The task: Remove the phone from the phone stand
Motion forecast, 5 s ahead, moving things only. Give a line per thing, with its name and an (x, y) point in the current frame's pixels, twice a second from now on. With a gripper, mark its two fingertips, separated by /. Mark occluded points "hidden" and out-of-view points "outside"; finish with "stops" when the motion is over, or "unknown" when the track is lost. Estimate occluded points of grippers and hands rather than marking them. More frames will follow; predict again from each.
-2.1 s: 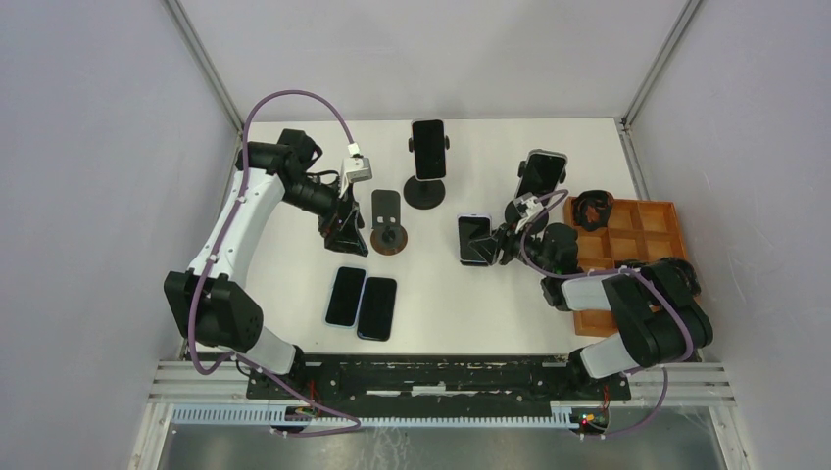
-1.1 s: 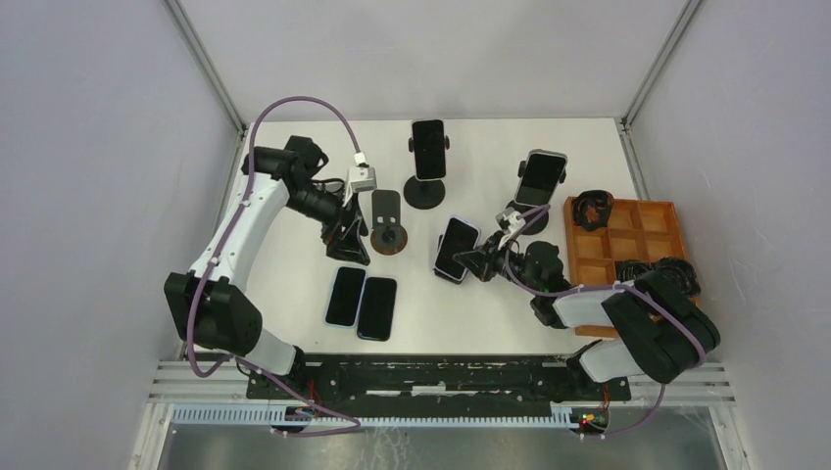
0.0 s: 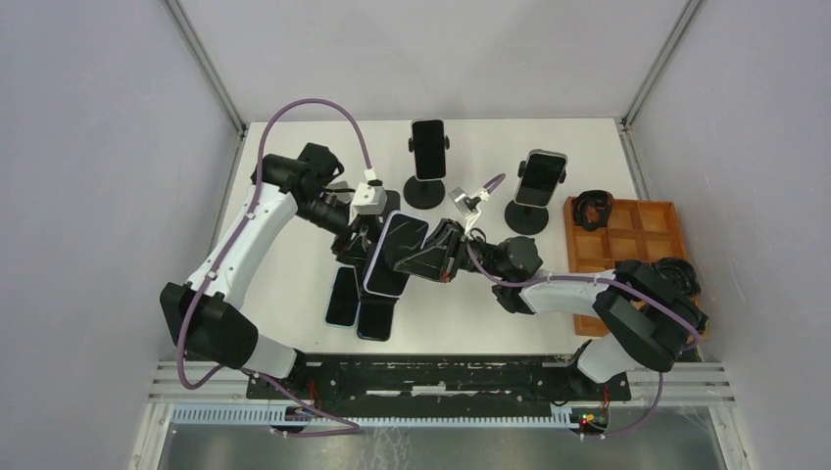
phone with lavender case: (395, 254) (397, 243) (400, 238) (410, 249) (440, 272) (427, 308) stops
small black folding stand: (383, 266) (381, 260) (379, 257) (369, 268) (370, 270) (367, 273) (367, 273) (367, 273) (367, 273) (370, 273) (417, 258)
robot's left gripper: (389, 247)/(383, 268) (388, 249)/(386, 254) (385, 247)/(384, 252) (379, 259)/(377, 264) (377, 256)/(375, 261) (375, 256)/(374, 261) (376, 256)/(375, 261) (378, 256)/(376, 261) (379, 253)/(377, 258) (380, 254)/(378, 259) (387, 221)/(375, 264)
robot's right gripper: (393, 265)/(393, 263) (395, 249)/(395, 248) (398, 244)/(399, 240) (406, 221)/(406, 220) (433, 247)/(434, 247) (419, 286)/(422, 287) (401, 274)/(421, 276) (415, 257)/(433, 246) (379, 277)/(379, 261) (372, 274)/(372, 274) (425, 253)/(425, 253)

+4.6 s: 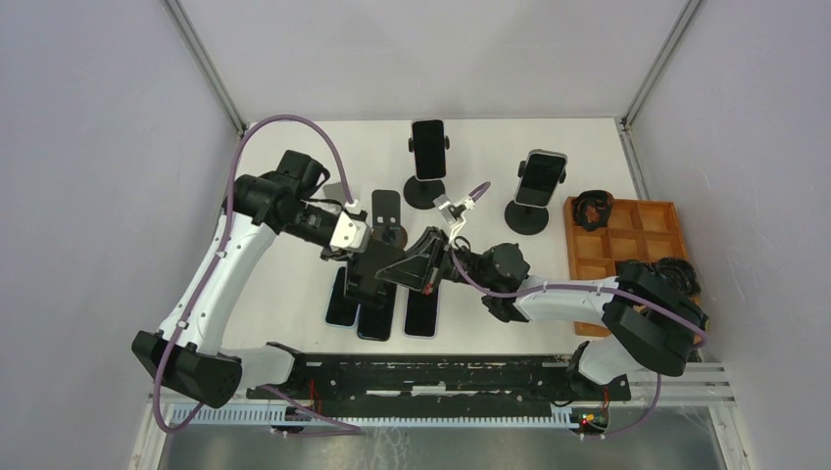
small black folding stand: (371, 273) (429, 253) (427, 238) stops
black phone with pinkish edge: (428, 149) (428, 149) (428, 149) (428, 149) (428, 149) (428, 149) (429, 149) (432, 148) (427, 138) (414, 140) (402, 198)
black round-base clamp stand: (426, 173) (426, 173) (426, 173) (426, 173) (426, 173) (426, 173) (426, 173) (428, 171) (425, 159) (416, 155) (403, 210)
robot's left gripper: (382, 249)/(379, 260) (386, 216)/(375, 260) (383, 212)/(375, 255) (383, 207)/(379, 250) (377, 171)/(389, 209) (385, 129)/(408, 152) (407, 142)/(422, 151) (423, 145)/(426, 147) (421, 142)/(424, 145) (402, 116)/(404, 124) (393, 191)/(395, 199)
robot's right gripper: (375, 273)/(375, 273) (430, 253)/(430, 253) (426, 237)/(427, 237) (434, 245)/(439, 235) (442, 228)/(459, 203) (437, 204)/(457, 179) (439, 203)/(458, 177) (443, 207)/(463, 181) (443, 203)/(466, 182) (443, 198)/(463, 169) (454, 212)/(460, 170)

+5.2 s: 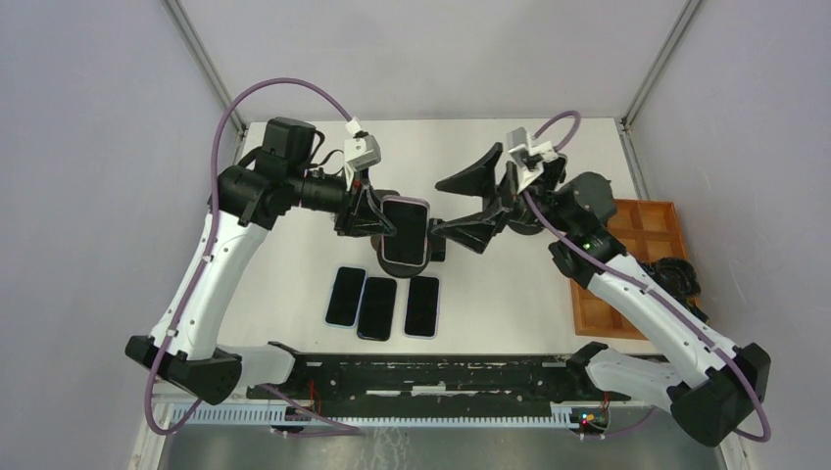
black phone with pinkish edge: (404, 231) (396, 248) (396, 267) (407, 294) (409, 284) (408, 277) (406, 275) (399, 271) (394, 262) (391, 269) (388, 276)
black round-base clamp stand: (404, 245) (388, 259) (383, 279) (394, 318) (394, 311) (393, 305) (393, 304) (385, 298) (380, 292) (370, 293) (367, 297)
robot's left gripper: (395, 220)/(396, 229) (388, 239)/(389, 247) (383, 251)/(384, 259) (390, 250)/(384, 290) (385, 255)/(381, 301) (400, 249)/(393, 292) (384, 261)/(374, 310) (399, 252)/(391, 297) (399, 276)/(396, 285) (393, 282)/(389, 291) (389, 286)/(385, 295)
robot's right gripper: (433, 226)/(436, 186) (399, 246)/(400, 224) (394, 248)/(395, 245) (412, 270)/(412, 268) (406, 241)/(406, 239) (406, 247)/(405, 244) (401, 247)/(400, 244) (393, 241)/(392, 239) (387, 232)/(387, 229) (395, 246)/(394, 238) (389, 255)/(389, 252)

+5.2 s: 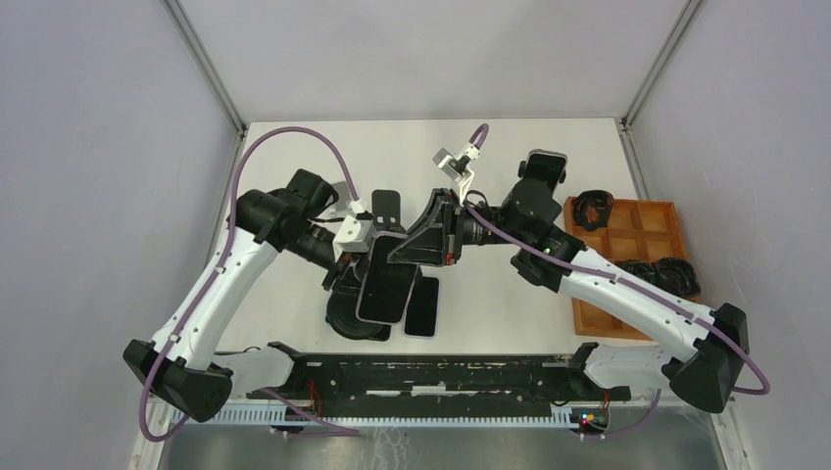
phone with lavender case: (422, 305) (422, 305) (422, 305) (422, 305) (422, 305) (421, 305) (417, 306) (414, 306) (410, 306) (406, 306) (403, 306)
black phone with pinkish edge: (387, 279) (398, 266) (416, 240) (456, 216) (456, 295) (456, 305) (452, 305) (449, 305) (445, 305) (441, 305) (438, 305)
black round-base clamp stand: (366, 299) (361, 295) (356, 286) (350, 294) (356, 265) (360, 258) (362, 255) (364, 253) (364, 254) (361, 257) (358, 261)
robot's left gripper: (388, 289)/(384, 298) (390, 284)/(386, 294) (385, 284)/(381, 294) (366, 294)/(363, 303) (377, 257)/(375, 267) (381, 252)/(380, 263) (383, 248)/(382, 259) (385, 245)/(384, 256) (386, 242)/(385, 253) (386, 244)/(385, 255) (377, 258)/(375, 269)
robot's right gripper: (388, 253)/(387, 250) (411, 243)/(411, 241) (426, 216)/(425, 213) (466, 176)/(467, 173) (450, 282)/(452, 282) (451, 284)/(454, 284) (452, 281)/(472, 277) (457, 288)/(485, 281) (430, 310)/(453, 302) (426, 240)/(444, 220) (409, 234)/(413, 207)

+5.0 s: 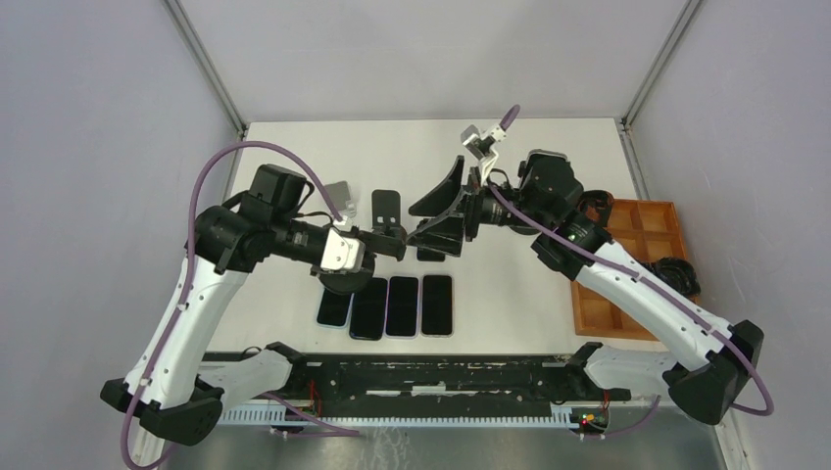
black round-base clamp stand: (358, 261) (356, 257) (352, 257) (361, 253) (361, 255) (360, 256) (374, 225) (412, 152) (420, 162) stops
robot's left gripper: (377, 258)/(374, 269) (372, 258)/(369, 269) (369, 260)/(366, 270) (376, 249)/(374, 259) (373, 255)/(371, 266) (373, 254)/(370, 265) (380, 218)/(378, 259) (374, 190)/(384, 238) (365, 195)/(377, 243) (368, 201)/(378, 248) (368, 202)/(380, 247)
robot's right gripper: (406, 238)/(409, 211) (379, 261)/(379, 235) (376, 250)/(376, 244) (376, 262)/(376, 246) (378, 257)/(378, 238) (378, 250)/(378, 242) (381, 229)/(382, 222) (427, 128)/(432, 123) (415, 149)/(420, 147) (414, 148)/(419, 147) (413, 138)/(436, 132)

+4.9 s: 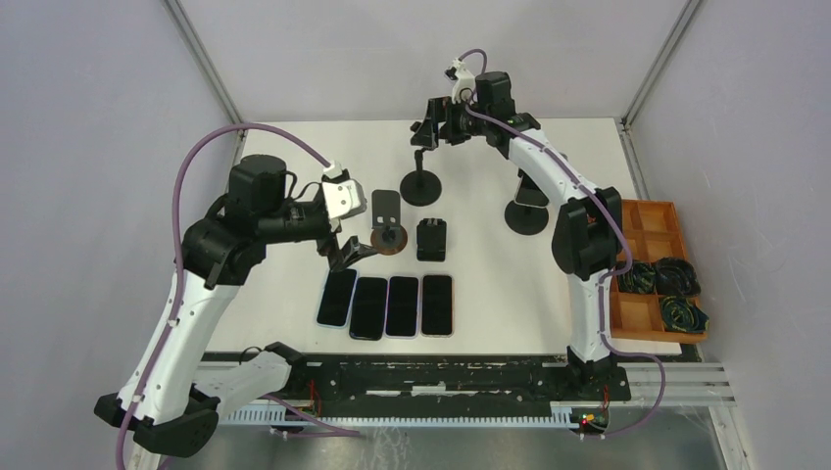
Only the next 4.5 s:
black phone with clear case: (540, 178) (540, 178) (540, 178) (535, 176) (517, 165) (504, 157) (475, 186) (428, 227) (404, 245) (400, 257)
black round-base clamp stand: (532, 200) (532, 200) (532, 200) (531, 199) (518, 194) (481, 194) (440, 225) (414, 267) (402, 282) (389, 289)
robot's left gripper: (368, 203)/(380, 248) (369, 200)/(382, 245) (371, 200)/(384, 244) (371, 203)/(383, 247) (372, 209)/(383, 253) (382, 204)/(392, 248) (401, 183)/(410, 228) (416, 196)/(415, 240) (415, 230)/(410, 255) (412, 243)/(407, 261)
robot's right gripper: (412, 141)/(435, 135) (483, 101)/(516, 87) (531, 169)/(569, 160) (522, 170)/(548, 164) (520, 163)/(526, 162) (517, 142)/(522, 140) (481, 181)/(480, 176) (430, 214)/(427, 209) (404, 222)/(401, 216) (392, 233)/(389, 212)

